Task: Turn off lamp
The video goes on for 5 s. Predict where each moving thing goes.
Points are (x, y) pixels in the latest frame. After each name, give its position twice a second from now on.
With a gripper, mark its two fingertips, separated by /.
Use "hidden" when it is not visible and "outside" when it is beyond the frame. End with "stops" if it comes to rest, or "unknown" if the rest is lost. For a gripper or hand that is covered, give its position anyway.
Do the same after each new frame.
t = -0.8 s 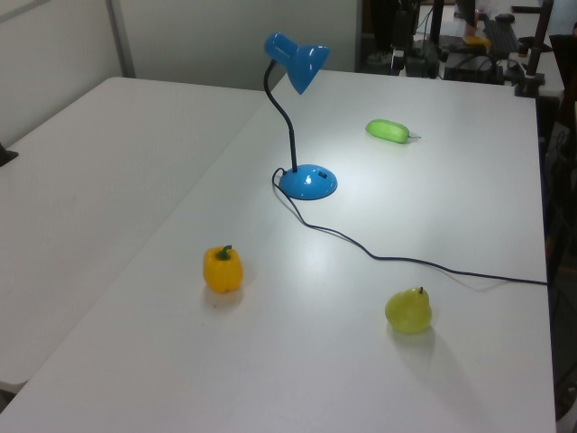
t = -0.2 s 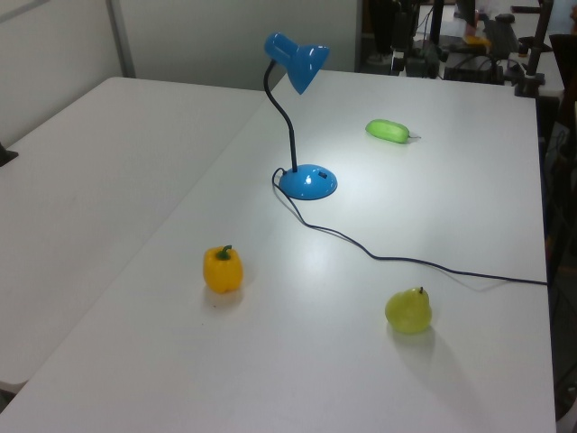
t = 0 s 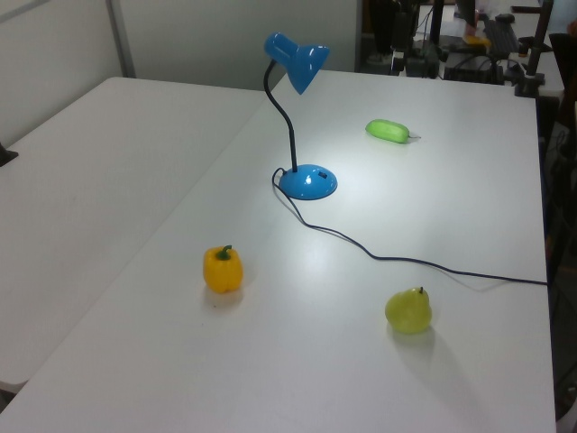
gripper: (403, 58)/(396, 71) (403, 58)/(396, 71) (403, 58)/(397, 71) (403, 58)/(396, 71) (403, 60)/(396, 73) (399, 73)/(397, 78) (398, 74)/(398, 75) (397, 77)/(396, 77) (393, 99)/(393, 100) (381, 127)/(381, 128) (358, 140)/(358, 140)

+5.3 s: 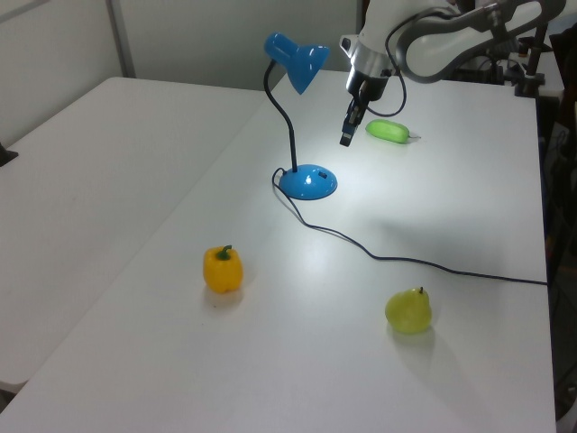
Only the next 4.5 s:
gripper: (343, 144)/(343, 144) (327, 155)/(327, 156) (323, 162)/(323, 162) (324, 169)/(324, 169) (324, 173)/(324, 173) (324, 175)/(324, 175) (328, 176)/(328, 177) (366, 171)/(365, 173) (403, 121)/(396, 139) (413, 76)/(398, 93)

